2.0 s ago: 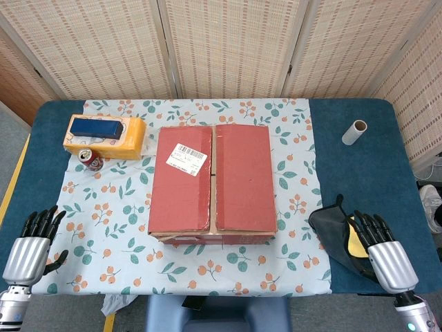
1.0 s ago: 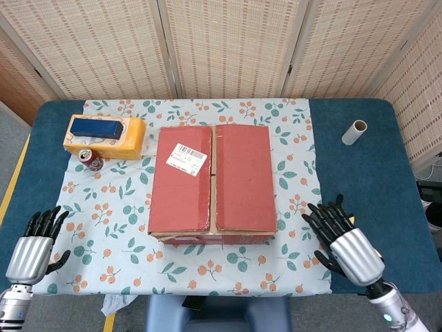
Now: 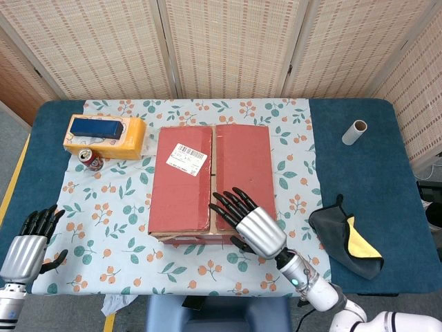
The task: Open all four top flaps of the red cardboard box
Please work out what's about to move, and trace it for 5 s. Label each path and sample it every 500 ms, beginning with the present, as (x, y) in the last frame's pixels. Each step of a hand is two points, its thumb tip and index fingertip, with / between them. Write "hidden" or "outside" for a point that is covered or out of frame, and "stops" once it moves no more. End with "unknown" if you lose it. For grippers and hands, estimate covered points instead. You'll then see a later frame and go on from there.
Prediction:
red cardboard box: (213, 184) (213, 184) (218, 182) (239, 182) (226, 184) (222, 185) stops
left robot hand: (66, 250)/(64, 211) (60, 250)/(55, 210) (58, 251)/(54, 210) (64, 251)/(61, 210) (96, 248)/(101, 214) (129, 231)/(138, 199) (159, 217)/(167, 181) (179, 215)/(188, 176) (191, 214)/(200, 174) (197, 234)/(209, 196) (202, 239)/(216, 202)
right robot hand: (231, 238)/(210, 205) (221, 227)/(197, 195) (241, 216)/(226, 182) (323, 219)/(327, 181) (356, 237)/(366, 197) (378, 243)/(390, 203) (387, 242)/(403, 202) (393, 243)/(411, 202) (389, 242)/(405, 202) (393, 244)/(411, 203) (393, 246)/(411, 206)

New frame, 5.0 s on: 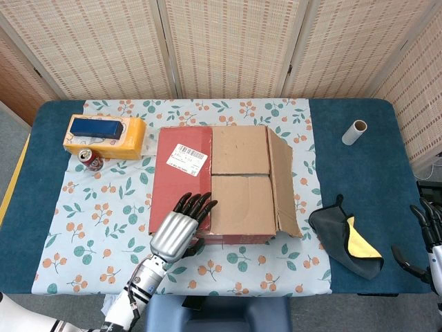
red cardboard box: (222, 185) (222, 185) (222, 185) (222, 185) (222, 183) (218, 182) (204, 179) (205, 183) stops
left robot hand: (202, 239)/(216, 202) (200, 233)/(212, 196) (198, 232)/(211, 195) (195, 231)/(208, 190) (185, 223)/(197, 178) (156, 202)/(162, 163) (122, 194)/(123, 155) (84, 207)/(84, 170) (58, 233)/(58, 198) (41, 240)/(34, 204) (32, 239)/(21, 203)
right robot hand: (393, 246)/(411, 206) (393, 246)/(411, 206) (393, 246)/(412, 206) (394, 246)/(412, 206) (394, 246)/(412, 205) (393, 246)/(410, 205) (392, 246)/(409, 206) (375, 240)/(384, 198) (321, 198)/(319, 156) (272, 179)/(262, 139) (255, 175)/(244, 141)

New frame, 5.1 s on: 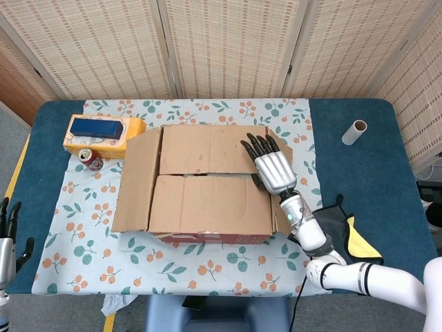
red cardboard box: (207, 185) (207, 185) (207, 181) (207, 170) (207, 172) (207, 183) stops
left robot hand: (31, 239)/(19, 203) (28, 235)/(14, 200) (19, 233)/(5, 198) outside outside (5, 228)/(0, 194) (6, 229)/(0, 194) (4, 228)/(0, 194) (5, 228)/(0, 194) (8, 229)/(0, 194) (12, 230)/(0, 195)
right robot hand: (253, 175)/(242, 142) (246, 167)/(232, 123) (243, 134)/(236, 89) (259, 103)/(259, 59) (256, 114)/(255, 72) (239, 152)/(232, 111) (244, 186)/(235, 146) (244, 184)/(235, 147) (246, 188)/(234, 152) (243, 191)/(230, 150) (234, 210)/(217, 160)

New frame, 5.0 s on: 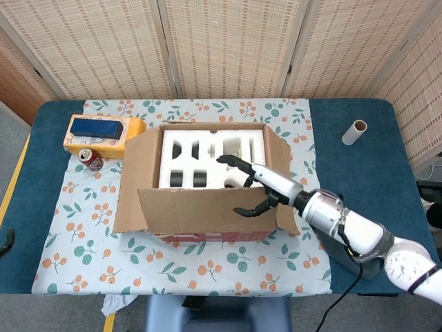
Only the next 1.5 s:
red cardboard box: (207, 183) (207, 193) (207, 203) (207, 197)
left robot hand: (12, 230)/(0, 195) (21, 234)/(5, 198) (30, 239)/(19, 202) (39, 243)/(32, 206)
right robot hand: (234, 210)/(217, 160) (236, 245)/(218, 185) (256, 266)/(235, 212) (276, 279)/(254, 232)

